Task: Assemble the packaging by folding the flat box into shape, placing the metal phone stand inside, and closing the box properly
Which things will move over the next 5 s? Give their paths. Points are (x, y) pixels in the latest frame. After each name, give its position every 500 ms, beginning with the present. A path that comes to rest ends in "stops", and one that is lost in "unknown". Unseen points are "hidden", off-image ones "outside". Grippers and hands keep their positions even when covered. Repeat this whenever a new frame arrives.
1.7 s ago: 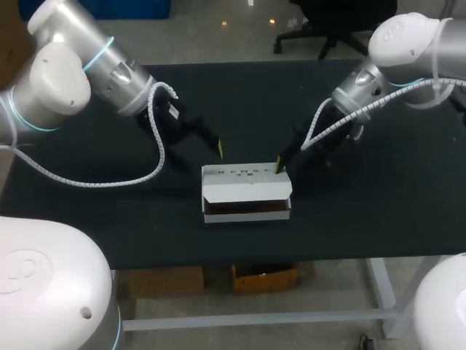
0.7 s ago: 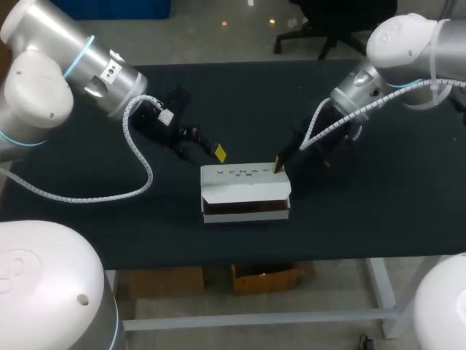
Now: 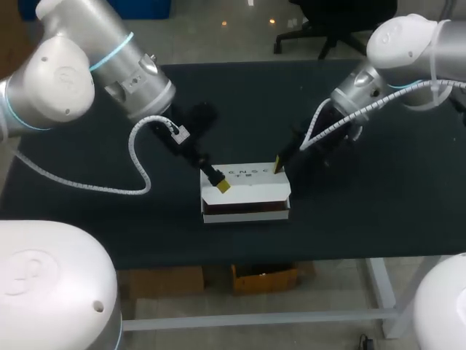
robot's left gripper: (216, 176) (225, 176) (232, 176) (234, 180) (232, 178) (232, 182) (233, 182) (232, 180) (226, 179) (227, 180) (228, 182)

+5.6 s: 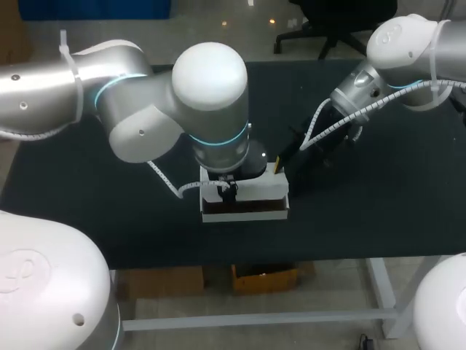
robot's left gripper: (229, 184) (228, 184) (228, 186) (228, 187) (229, 188) (229, 190) (229, 192) (230, 195) stops

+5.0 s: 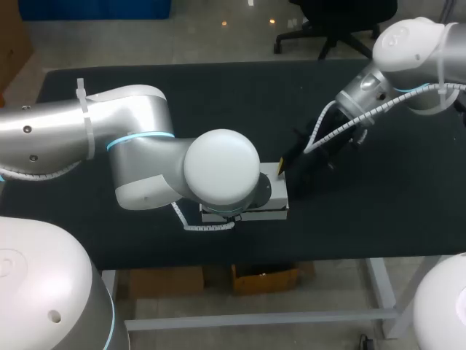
robot's right gripper: (289, 178) (294, 174) (294, 174) (289, 177) (285, 186) (287, 191) (286, 193) stops

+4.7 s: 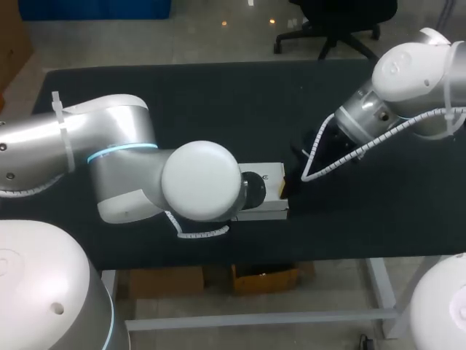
robot's left gripper: (228, 198) (220, 191) (213, 190) (214, 193) (212, 199) (213, 197) (212, 201) (214, 196) (213, 193) (227, 206) (237, 214)
robot's right gripper: (286, 194) (287, 196) (286, 197) (286, 197) (286, 202) (286, 198) (288, 203) (287, 196) (303, 175) (330, 150) (342, 146)

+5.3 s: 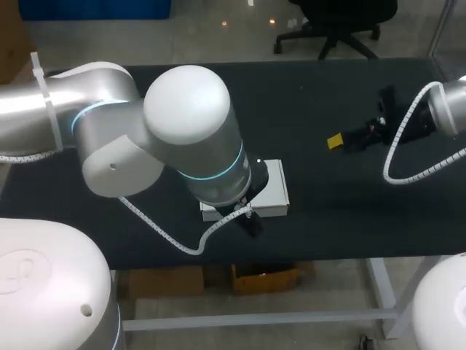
white cardboard box: (243, 190) (243, 190) (243, 190) (243, 190) (243, 190) (243, 190) (243, 190) (243, 188) (242, 182) (242, 172) (239, 158)
robot's left gripper: (238, 213) (240, 219) (247, 226) (253, 234) (256, 233) (250, 226) (245, 219) (242, 212) (243, 205) (242, 194) (239, 178)
robot's right gripper: (342, 146) (364, 124) (363, 118) (366, 115) (367, 111) (361, 108) (364, 96) stops

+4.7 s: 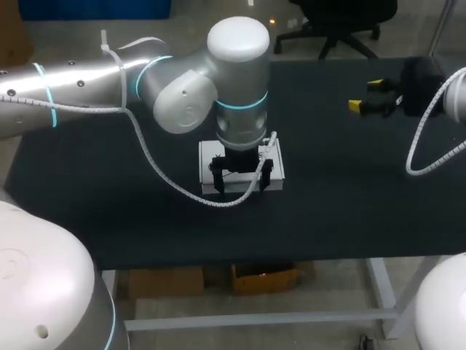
white cardboard box: (241, 166) (237, 150) (234, 136) (233, 124) (231, 113) (230, 102) (229, 95) stops
robot's left gripper: (242, 188) (237, 169) (234, 151) (231, 139) (229, 129) (228, 117) (227, 106) (226, 114) (205, 126) (192, 137) (189, 135)

